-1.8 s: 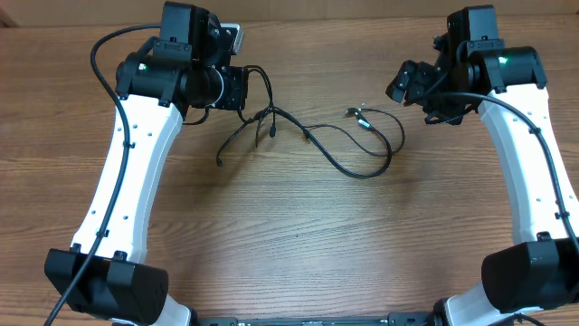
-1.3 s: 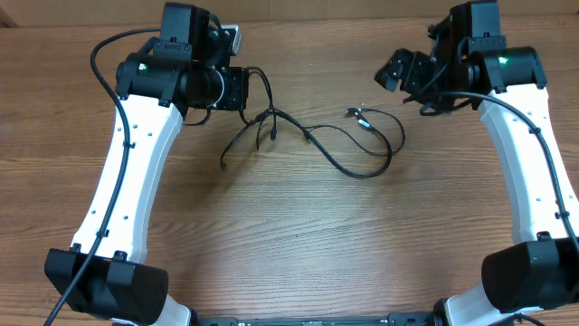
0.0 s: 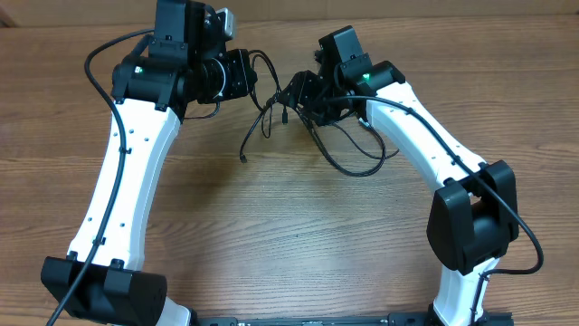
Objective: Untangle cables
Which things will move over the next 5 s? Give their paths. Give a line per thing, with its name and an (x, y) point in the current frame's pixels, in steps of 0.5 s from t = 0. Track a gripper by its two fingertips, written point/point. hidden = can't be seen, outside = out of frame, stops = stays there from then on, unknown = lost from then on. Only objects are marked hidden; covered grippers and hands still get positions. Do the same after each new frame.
thick black cable with silver plug: (312, 125) (310, 126) (305, 124) (294, 117) (284, 115) (276, 122) (320, 159) stops
black cable with black plugs: (291, 122) (293, 124) (289, 122) (277, 115) (267, 113) (261, 120) (313, 152) (317, 158) stops
thin black USB cable with white tag: (326, 125) (327, 127) (330, 123) (336, 110) (349, 105) (373, 113) (387, 161) stops
robot's left gripper: (254, 77)/(254, 77) (234, 72)/(234, 72) (235, 72)/(235, 72) (197, 86)/(197, 85) (182, 88)/(182, 88) (182, 91)/(183, 91) (176, 94)/(179, 94) (182, 97)/(184, 96) (195, 98)/(195, 98) (200, 99)/(200, 99) (207, 99)/(207, 99)
robot's right gripper: (280, 100)/(300, 111) (275, 111)/(294, 107) (258, 125)/(267, 121) (303, 96)/(303, 96) (422, 66)/(422, 66) (501, 94)/(501, 94) (566, 124)/(567, 125) (505, 104)/(530, 127) (491, 99)/(522, 125) (485, 97)/(518, 123) (483, 98)/(518, 125)

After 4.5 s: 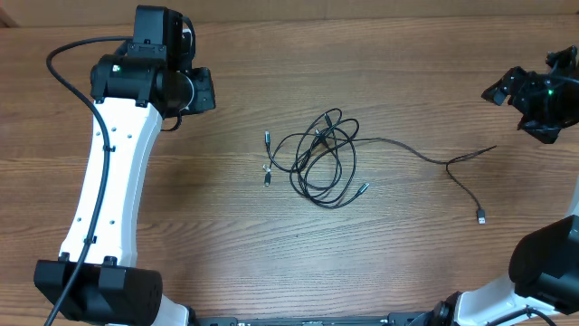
thick black cable with silver plug: (320, 161) (320, 161) (320, 161) (320, 161) (320, 161) (320, 161) (319, 157) (312, 137) (276, 137) (262, 134) (272, 117)
black cable with black plugs: (317, 158) (317, 158) (317, 158) (317, 158) (317, 158) (317, 158) (314, 154) (304, 135) (266, 137) (250, 133) (255, 113)
thin black USB cable with white tag: (384, 158) (384, 158) (384, 158) (384, 158) (384, 158) (384, 158) (383, 158) (379, 153) (351, 160) (345, 161) (367, 157)
robot's left gripper: (200, 99)/(200, 99) (207, 99)/(207, 99) (229, 100)/(231, 100) (241, 107)/(264, 108) (251, 101)/(280, 108) (308, 102)/(326, 113) (344, 126)/(349, 128) (320, 104)/(321, 104) (267, 81)/(267, 81) (256, 83)/(256, 83) (239, 67)/(239, 67)
robot's right gripper: (485, 97)/(518, 123) (483, 98)/(518, 125) (482, 99)/(519, 127) (481, 101)/(518, 129) (481, 100)/(518, 129) (482, 98)/(519, 126) (482, 98)/(519, 126) (470, 93)/(504, 119) (348, 92)/(366, 88) (275, 122)/(284, 113) (363, 118)/(363, 118)

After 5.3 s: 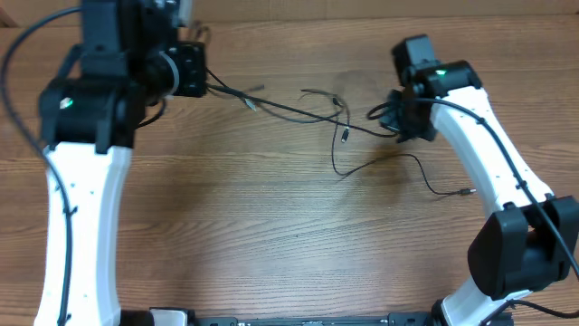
thick black cable with silver plug: (279, 107) (272, 140) (270, 162) (282, 159) (282, 159) (282, 159) (282, 159) (282, 159) (282, 159) (288, 163) (282, 145)
black cable with black plugs: (258, 101) (238, 126) (229, 145) (237, 147) (237, 147) (237, 147) (237, 147) (237, 147) (237, 147) (238, 148) (237, 139)
thin black USB cable with white tag: (380, 154) (360, 155) (347, 156) stops
robot's left gripper: (201, 57)/(201, 57) (181, 67)/(181, 67) (207, 79)/(208, 79) (228, 99)/(246, 99) (224, 104)/(240, 104) (230, 118)/(250, 124) (230, 128)/(251, 135) (232, 129)/(250, 135) (232, 130)/(249, 135) (241, 138)/(242, 138) (229, 98)/(230, 98)
robot's right gripper: (402, 128)/(402, 128) (428, 144)/(447, 152) (401, 107)/(427, 119) (397, 105)/(429, 118) (396, 105)/(430, 119) (395, 107)/(429, 122) (394, 109)/(428, 124) stops

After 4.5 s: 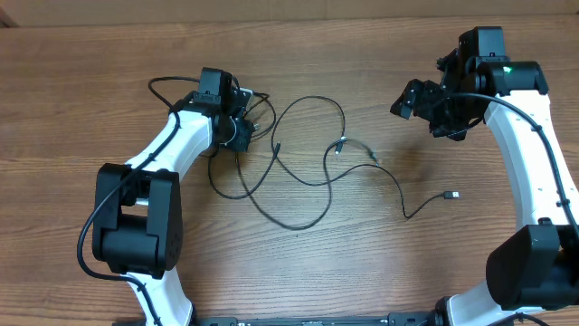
thick black cable with silver plug: (288, 163) (282, 145) (218, 128) (153, 111) (99, 99) (89, 106) (78, 112) (70, 118) stops
black cable with black plugs: (238, 148) (237, 139) (237, 146) (237, 154) (237, 160) stops
robot's left gripper: (241, 138)/(242, 138) (229, 98)/(230, 98) (141, 20)/(142, 20) outside outside outside outside (59, 47)/(107, 27) (193, 105)/(232, 109) (214, 149)/(237, 157) (224, 166)/(242, 174)

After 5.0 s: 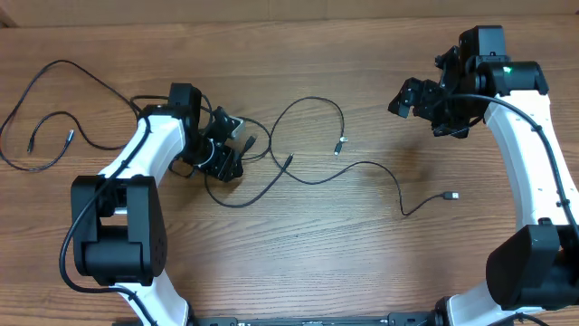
black cable with black plugs: (238, 162) (239, 162) (239, 162) (238, 163) (231, 154) (160, 162) (137, 178) (141, 187) stops
robot's left gripper: (224, 166)/(242, 174) (227, 167)/(238, 171) (226, 167)/(239, 171) (229, 172)/(230, 172) (194, 53)/(195, 53) outside outside (150, 71)/(180, 77) (261, 133)/(277, 142) (249, 157)/(283, 174) (249, 161)/(266, 170)

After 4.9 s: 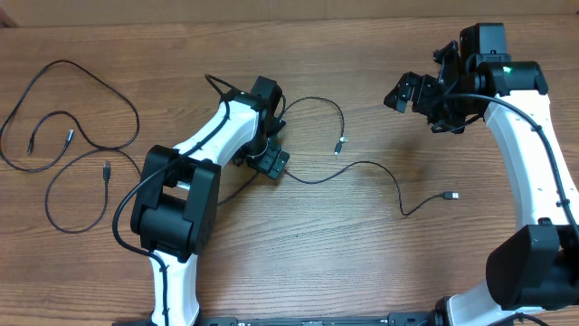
black cable with black plugs: (141, 187) (125, 187) (96, 196) stops
thin black USB cable with white tag: (346, 156) (346, 156) (346, 156) (346, 156) (346, 156) (329, 152) (249, 131) (168, 110) (110, 138) (93, 162) (94, 162)
robot's left gripper: (241, 159)/(274, 174) (205, 157)/(205, 157) (101, 155)/(135, 144) (229, 107)/(256, 103) (273, 130)/(298, 125) (266, 145)/(285, 140) (276, 146)/(277, 145) (161, 61)/(161, 61) (26, 80)/(38, 74) (40, 102)/(90, 74) (105, 79)/(157, 62)
robot's right gripper: (388, 103)/(426, 118) (388, 103)/(426, 117) (388, 100)/(426, 115) (388, 99)/(426, 115) (387, 101)/(426, 117) (388, 102)/(426, 117) (388, 102)/(426, 118) (388, 104)/(426, 120) (388, 104)/(426, 120) (383, 106)/(422, 117) (391, 98)/(438, 104)

